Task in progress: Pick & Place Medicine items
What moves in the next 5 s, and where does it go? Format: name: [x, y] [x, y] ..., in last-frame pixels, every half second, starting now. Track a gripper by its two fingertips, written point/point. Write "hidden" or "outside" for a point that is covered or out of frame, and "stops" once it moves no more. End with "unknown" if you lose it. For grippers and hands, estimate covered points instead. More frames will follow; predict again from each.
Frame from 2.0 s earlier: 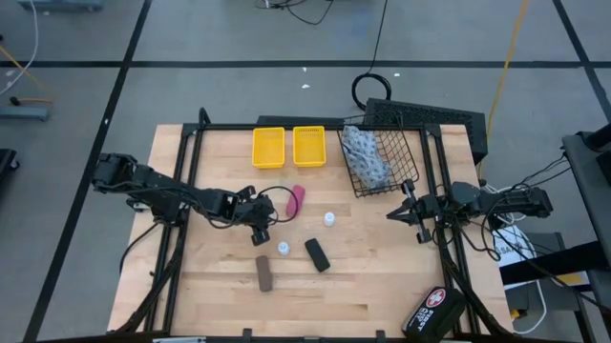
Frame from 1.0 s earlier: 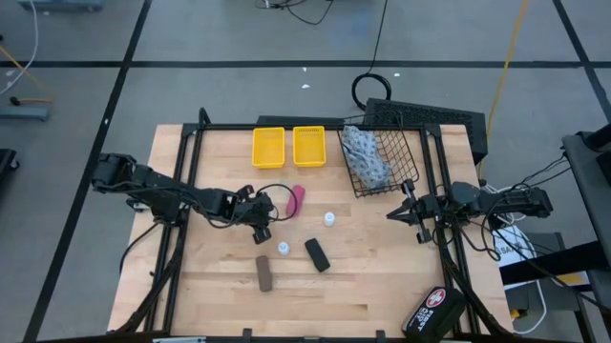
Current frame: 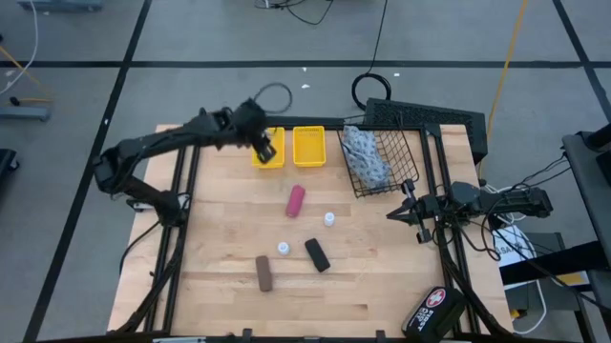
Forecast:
robot's left gripper: [265, 135]/[270, 141] [263, 134]/[268, 139] [258, 135]/[263, 139] [258, 133]/[263, 137] [259, 132]/[263, 137] [259, 132]/[263, 137] [257, 136]/[262, 140] [261, 138]/[266, 144] [258, 135]/[265, 143] [255, 127]/[264, 137] [232, 149]/[241, 157]

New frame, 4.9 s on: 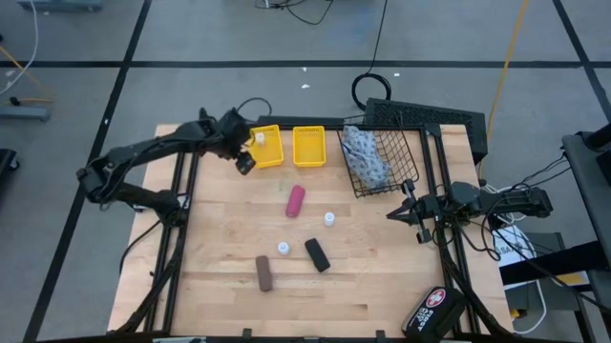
robot's left gripper: [240, 149]/[249, 159] [233, 135]/[242, 139] [239, 132]/[247, 135] [245, 131]/[252, 134] [240, 116]/[249, 121] [259, 147]/[265, 165] [284, 217]/[285, 236] [287, 233]/[289, 249] [282, 230]/[287, 253] [282, 234]/[287, 256] [283, 235]/[288, 258]

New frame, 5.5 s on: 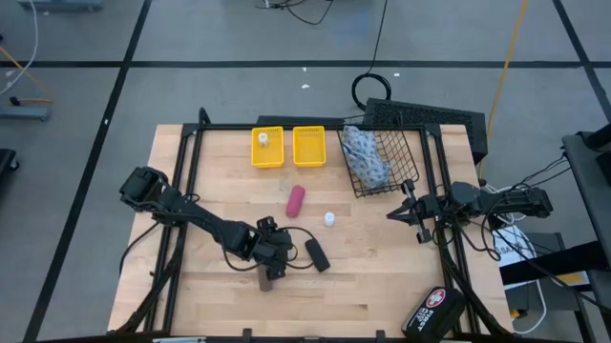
small white medicine bottle: hidden hidden hidden hidden hidden hidden [289, 243] [288, 190] hidden [271, 153] hidden
robot's left gripper: [284, 237]/[288, 259] [284, 236]/[288, 259] [284, 237]/[288, 259] [284, 239]/[287, 257] [285, 242]/[287, 254] [285, 243]/[287, 253] [288, 237]/[290, 246] [285, 181]/[289, 188] [264, 144]/[270, 151] [256, 134]/[256, 134] [276, 140]/[279, 143]

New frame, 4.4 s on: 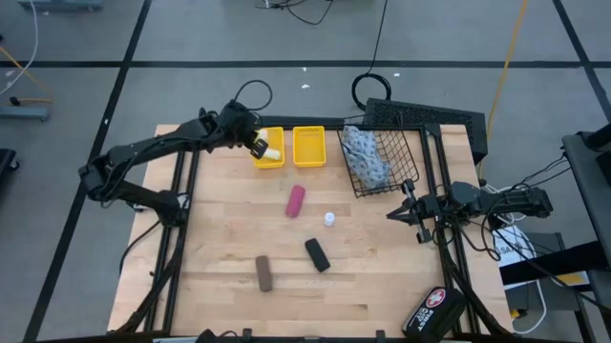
robot's left gripper: [257, 134]/[258, 134] [267, 136]/[269, 139] [303, 168]/[306, 179] [314, 193]/[316, 209] [324, 202]/[325, 217] [273, 176]/[275, 191] [262, 173]/[266, 187] stops
robot's right gripper: [388, 217]/[387, 217] [388, 217]/[387, 217] [388, 217]/[387, 217] [388, 217]/[387, 217] [388, 217]/[387, 217] [388, 217]/[387, 217] [401, 211]/[401, 211] [409, 204]/[409, 203] [369, 198]/[369, 196] [328, 223]/[327, 209] [331, 230]/[331, 217]

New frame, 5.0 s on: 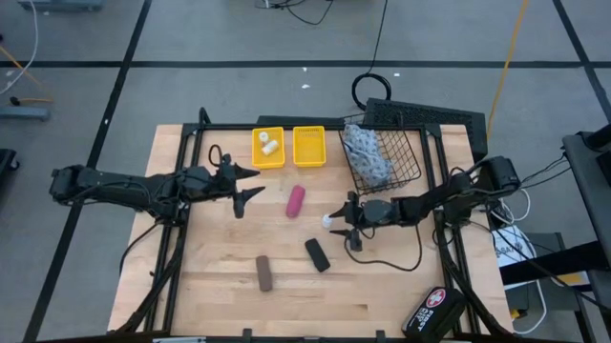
robot's left gripper: [261, 173]/[265, 187] [263, 173]/[268, 187] [267, 174]/[272, 187] [267, 174]/[272, 188] [268, 175]/[272, 189] [268, 175]/[272, 189] [268, 175]/[272, 189] [268, 175]/[272, 189] [268, 176]/[272, 189] [295, 195]/[297, 209] [323, 214]/[322, 228]
robot's right gripper: [331, 230]/[331, 217] [327, 226]/[327, 211] [327, 226]/[328, 211] [327, 232]/[328, 215] [356, 244]/[359, 229] [345, 240]/[349, 226] [327, 231]/[333, 217] [317, 228]/[322, 214] [316, 224]/[319, 216] stops

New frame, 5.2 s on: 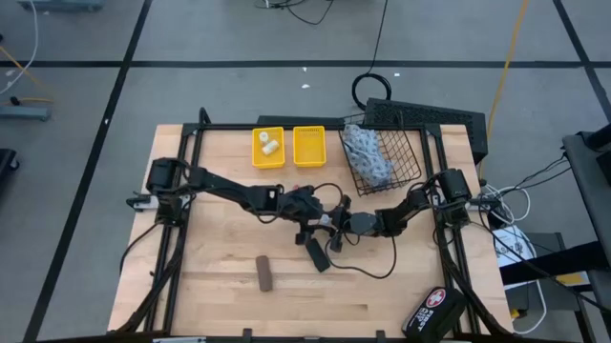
small white medicine bottle: [325, 220] [325, 219] [316, 199] [290, 167] [268, 147] [265, 146] [266, 152] stops
robot's left gripper: [325, 213]/[324, 227] [327, 213]/[326, 226] [323, 206]/[323, 214] [295, 161]/[297, 169] [268, 139]/[272, 144] [266, 147]/[270, 152] [267, 152]/[272, 157] [263, 143]/[275, 155] [233, 132]/[249, 140] [226, 141]/[242, 143] [232, 132]/[248, 134]

